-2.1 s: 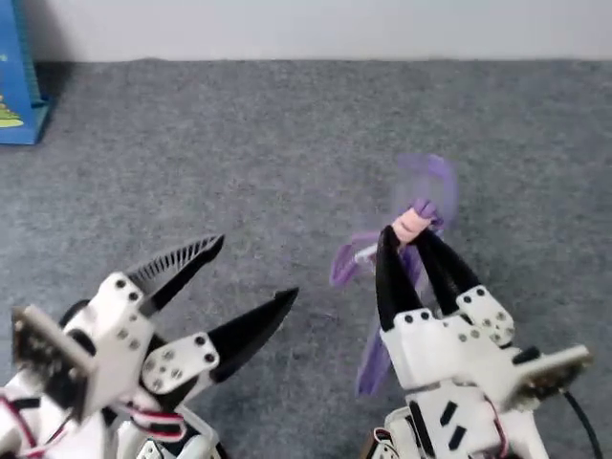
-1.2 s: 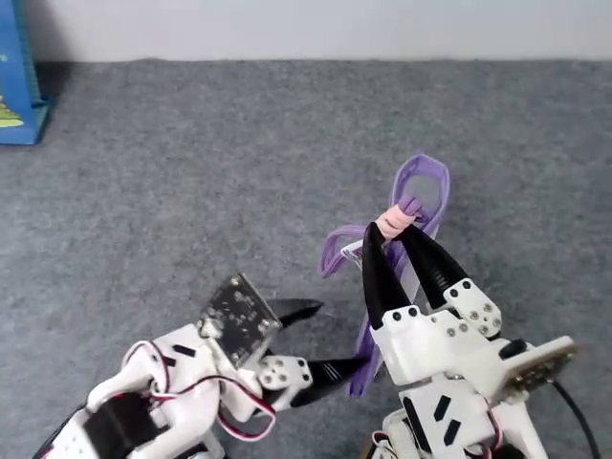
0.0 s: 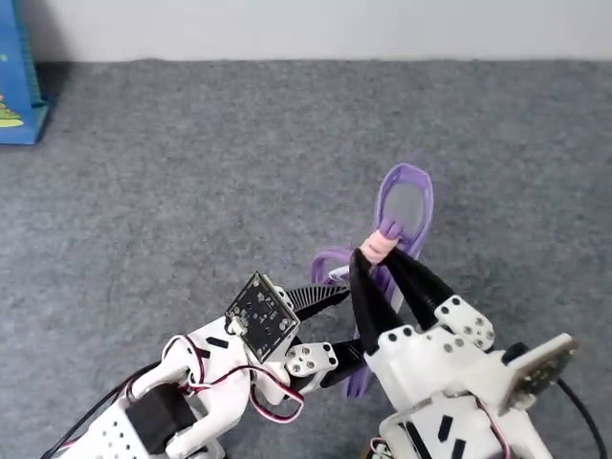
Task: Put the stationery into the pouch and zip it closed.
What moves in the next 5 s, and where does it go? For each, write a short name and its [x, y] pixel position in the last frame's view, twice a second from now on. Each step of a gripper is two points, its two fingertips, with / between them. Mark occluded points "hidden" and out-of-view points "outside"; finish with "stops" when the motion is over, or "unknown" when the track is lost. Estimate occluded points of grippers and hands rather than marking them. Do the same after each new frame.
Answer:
clear mesh pouch with purple zipper: [387, 275] [381, 273] [341, 251] [316, 261] [303, 267] [297, 271] [297, 271] [293, 268] [290, 268] [288, 276] [287, 287]
pale blue and white pen: hidden hidden [349, 242] [321, 252] [307, 259] [302, 266] [302, 266] [298, 264] [295, 262] [291, 264] [289, 272]
left gripper: [352, 289]/[385, 344] [352, 296]/[368, 323] [312, 284]/[321, 292] [287, 284]/[298, 292] [276, 284]/[288, 292] [274, 285]/[287, 294] [275, 284]/[288, 293] [273, 282]/[286, 291] [273, 282]/[285, 291] [270, 283]/[294, 298] [270, 272]/[308, 297]
right gripper: [358, 250]/[387, 250] [356, 258]/[384, 259] [365, 292]/[388, 283] [445, 238]/[458, 237] [442, 244]/[465, 241] [386, 289]/[430, 278] [340, 292]/[371, 274] [313, 275]/[343, 256] [317, 248]/[342, 239] [320, 244]/[344, 238] [322, 260]/[346, 253]

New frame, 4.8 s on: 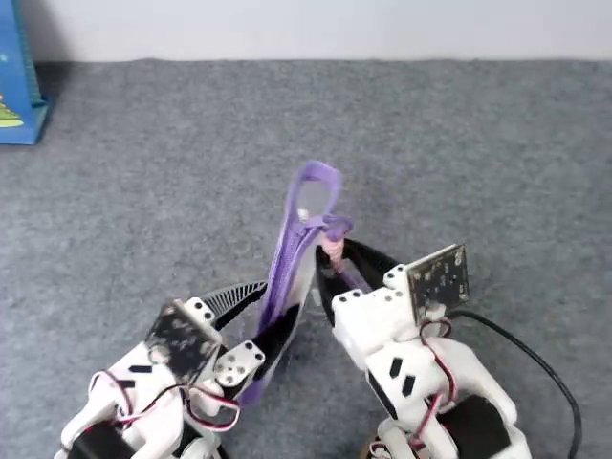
clear mesh pouch with purple zipper: [286, 283] [288, 289] [287, 284] [278, 293] [269, 304] [299, 272] [299, 272] [307, 282] stops
orange-capped marker: hidden hidden hidden [268, 317] [253, 323] [284, 270] [278, 267] [289, 273] stops
green and white glue stick: hidden hidden hidden hidden hidden [275, 314] [276, 314] [289, 315] stops
pale blue and white pen: [289, 266] [290, 276] [292, 274] [289, 279] hidden [312, 310] [311, 309] [321, 316] stops
left gripper: [269, 283]/[300, 304] [271, 259]/[310, 285] [272, 260]/[284, 268] [260, 281]/[269, 290] [227, 306]/[235, 314] [177, 326]/[185, 331] [178, 327]/[185, 332] [181, 331]/[187, 335] [209, 305]/[215, 308] [212, 283]/[217, 286] [202, 284]/[208, 287]
right gripper: [320, 246]/[344, 240] [324, 274]/[349, 266] [333, 268]/[356, 257] [358, 239]/[380, 220] [382, 237]/[405, 218] [407, 238]/[429, 231] [408, 240]/[429, 232] [413, 269]/[447, 271] [412, 286]/[424, 285] [421, 308]/[429, 307] [418, 316]/[426, 315]

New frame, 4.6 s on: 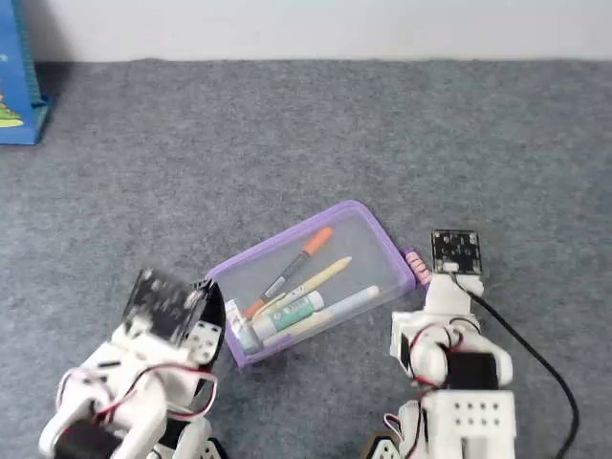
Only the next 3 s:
left gripper: [210, 279]/[216, 282] [200, 285]/[206, 288] [190, 291]/[196, 293] [184, 296]/[190, 298] [183, 302]/[190, 304] [181, 308]/[188, 309] [180, 307]/[186, 309]
right gripper: [424, 313]/[431, 312] [417, 317]/[425, 316] [410, 321]/[418, 320] [404, 322]/[412, 321] [400, 324]/[409, 324] [401, 330]/[409, 330] [401, 330]/[409, 330]

